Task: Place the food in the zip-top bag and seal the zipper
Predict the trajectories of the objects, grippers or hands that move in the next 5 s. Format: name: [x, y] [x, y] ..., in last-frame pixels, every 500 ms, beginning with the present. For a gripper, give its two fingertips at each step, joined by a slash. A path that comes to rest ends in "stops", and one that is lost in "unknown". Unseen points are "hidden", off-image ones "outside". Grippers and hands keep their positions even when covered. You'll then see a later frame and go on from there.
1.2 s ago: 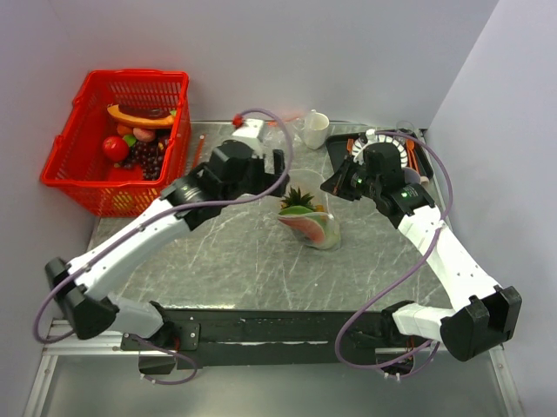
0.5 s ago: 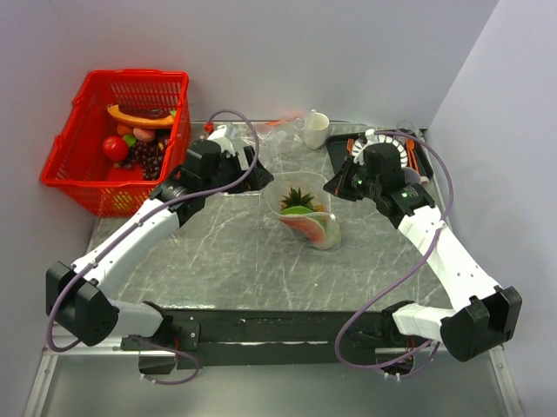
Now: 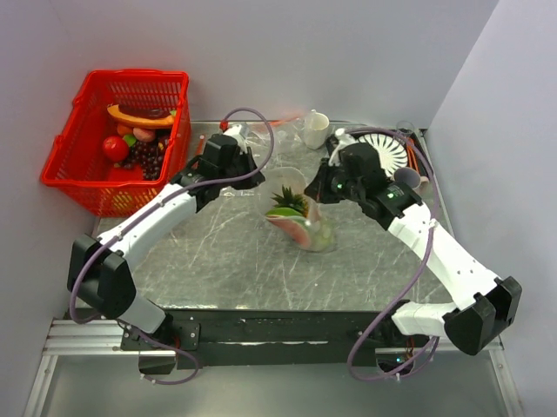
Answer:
clear zip-top bag of toy fruit: [297, 212] [269, 209] [264, 209] [263, 209] [262, 213] [264, 231] [265, 241] [268, 243] [269, 244] [272, 247] [276, 251]
robot's left gripper: [263, 177]/[263, 177] [243, 169]/[243, 169] [242, 176]/[242, 176] [243, 177]/[243, 177] [230, 177]/[233, 177] [209, 169]/[236, 174] [253, 185]/[257, 214] [281, 223]/[275, 245] [282, 228]/[278, 243] [284, 236]/[281, 244] [284, 238]/[284, 238]
robot's right gripper: [306, 191]/[306, 191] [275, 209]/[294, 202] [279, 250]/[293, 237] [273, 235]/[284, 227] [286, 227]/[286, 227] [285, 242]/[285, 242] [281, 243]/[281, 243] [278, 248]/[278, 248] [279, 248]/[279, 248] [279, 247]/[279, 247] [288, 242]/[288, 242]

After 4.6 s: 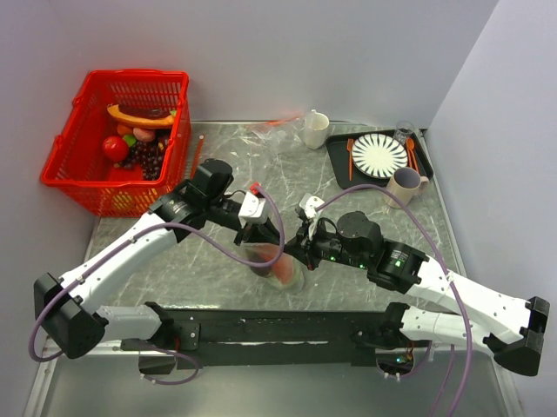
clear zip-top bag of toy fruit: [272, 248] [278, 251] [281, 250] [277, 254] [294, 254] [319, 239] [318, 238] [314, 232] [302, 221] [295, 203] [296, 203]
robot's left gripper: [282, 242]/[282, 242] [285, 236]/[285, 237] [283, 235]/[283, 235] [283, 236]/[283, 236] [283, 227]/[283, 227] [278, 220]/[278, 220] [270, 211]/[270, 212] [265, 205]/[265, 205] [251, 193]/[251, 193] [240, 175]/[240, 175] [206, 157]/[236, 169]
robot's right gripper: [281, 247]/[281, 247] [299, 238]/[299, 238] [298, 237]/[316, 223] [287, 238]/[289, 236] [315, 222]/[315, 222] [350, 213]/[350, 213] [354, 214]/[354, 214] [351, 212]/[351, 212] [334, 196]/[334, 196] [322, 175]/[322, 175] [322, 165]/[353, 168]

